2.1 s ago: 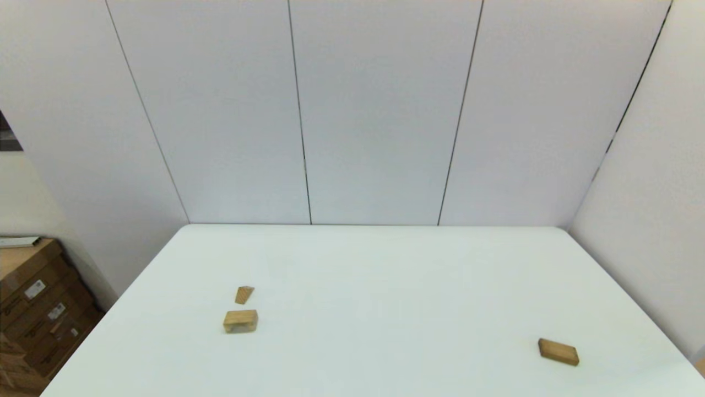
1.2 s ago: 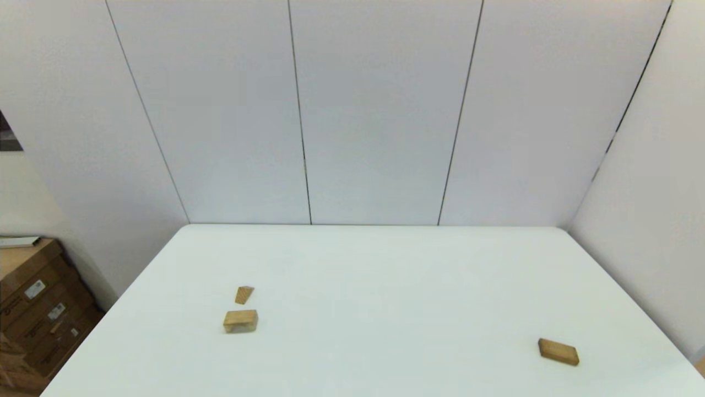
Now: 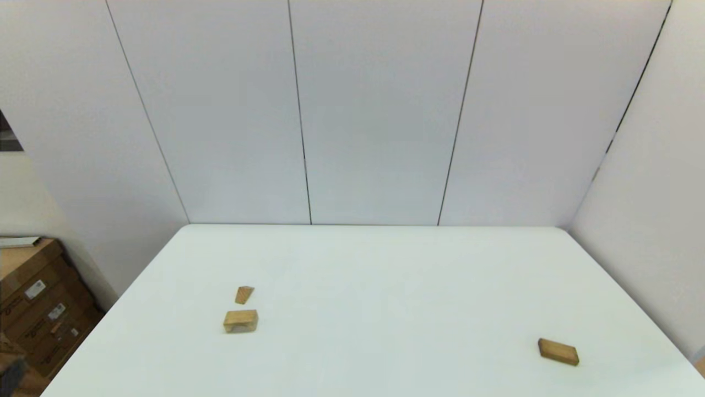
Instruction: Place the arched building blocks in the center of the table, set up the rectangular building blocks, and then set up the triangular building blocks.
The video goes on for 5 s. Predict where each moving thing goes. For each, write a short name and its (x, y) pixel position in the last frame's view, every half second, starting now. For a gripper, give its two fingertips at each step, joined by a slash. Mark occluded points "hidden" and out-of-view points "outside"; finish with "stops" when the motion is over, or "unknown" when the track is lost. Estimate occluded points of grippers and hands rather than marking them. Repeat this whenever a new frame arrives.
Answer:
arched wooden block: (240, 321) (240, 321) (240, 321) (240, 321) (240, 321) (240, 321) (240, 321) (240, 321) (249, 320) (265, 318) (289, 321)
robot's left gripper: outside/(14, 376) (87, 293)/(151, 302) (174, 316)/(200, 361) (208, 298)/(227, 335) (225, 297)/(239, 332) (230, 303)/(242, 338) (238, 305)/(249, 342) (238, 308)/(249, 345) (237, 315)/(244, 342) (238, 322)/(241, 331) (278, 311)/(280, 322)

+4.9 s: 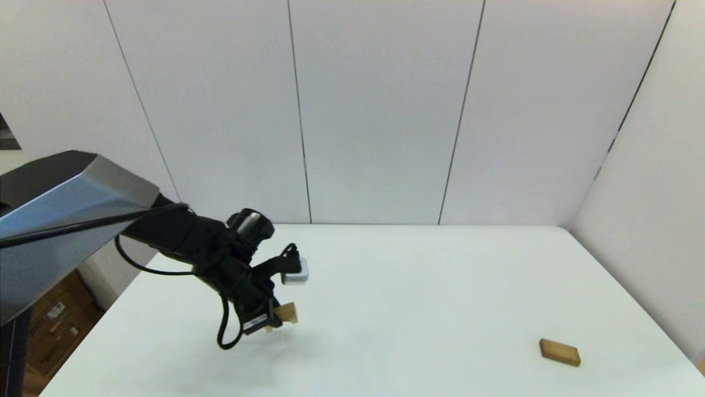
arched wooden block: (280, 316) (347, 351) (376, 373) stops
robot's left gripper: (269, 311)/(270, 321) (352, 332)/(352, 345) (373, 362)/(374, 376) (368, 361)/(369, 375) (366, 353)/(369, 382) (367, 309)/(375, 354) (281, 197)/(304, 251) outside/(16, 232) outside outside outside

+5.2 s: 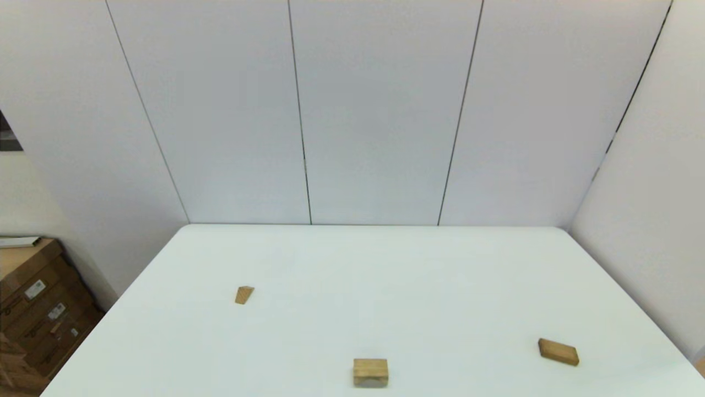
robot's right gripper: outside outside (587, 346)/(653, 346) (572, 338)/(627, 333) (558, 355)/(612, 356) (531, 354)/(583, 360) (529, 350)/(581, 356) (534, 354)/(588, 358) (532, 349)/(585, 354) (537, 350)/(587, 356) (548, 353)/(577, 356)

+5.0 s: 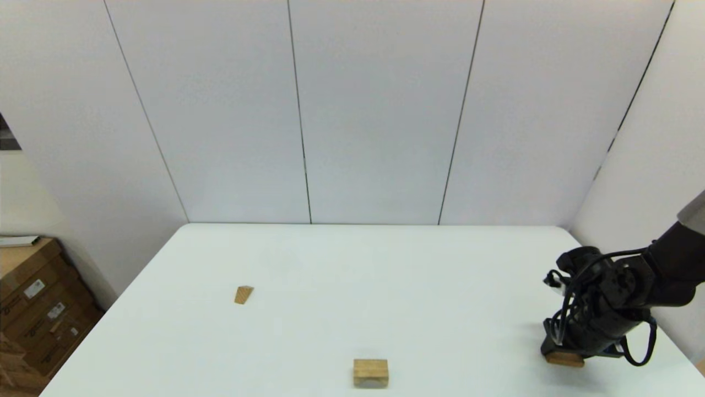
rectangular wooden block: (564, 355) (552, 338) (511, 358) (465, 380) (396, 378) (359, 383) (367, 383) (371, 375) (368, 369) (369, 362) (369, 360)
robot's right gripper: (548, 353)/(577, 356) (534, 331)/(564, 332) (489, 364)/(528, 365) (445, 374)/(482, 374) (377, 367)/(411, 364) (336, 389)/(369, 381) (351, 379)/(381, 372) (355, 376)/(384, 371) (353, 366)/(382, 361) (353, 356)/(382, 351) (355, 357)/(383, 351)

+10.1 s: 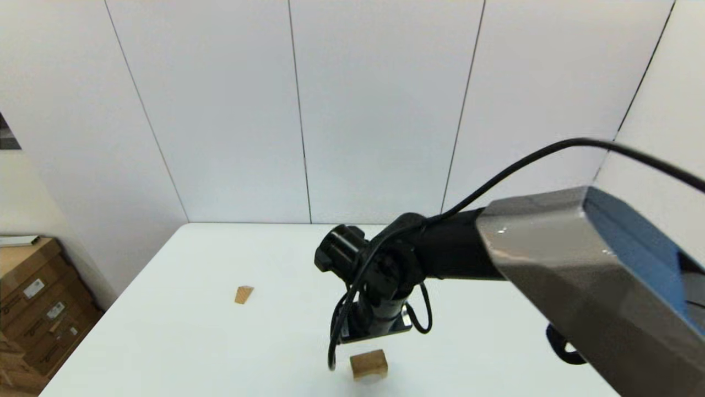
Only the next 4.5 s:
robot's left gripper: outside outside outside outside outside outside outside outside outside outside/(57, 354)
robot's right gripper: (342, 340)/(389, 331) (394, 236)/(454, 240) (622, 214)/(701, 226) outside outside outside outside outside stops

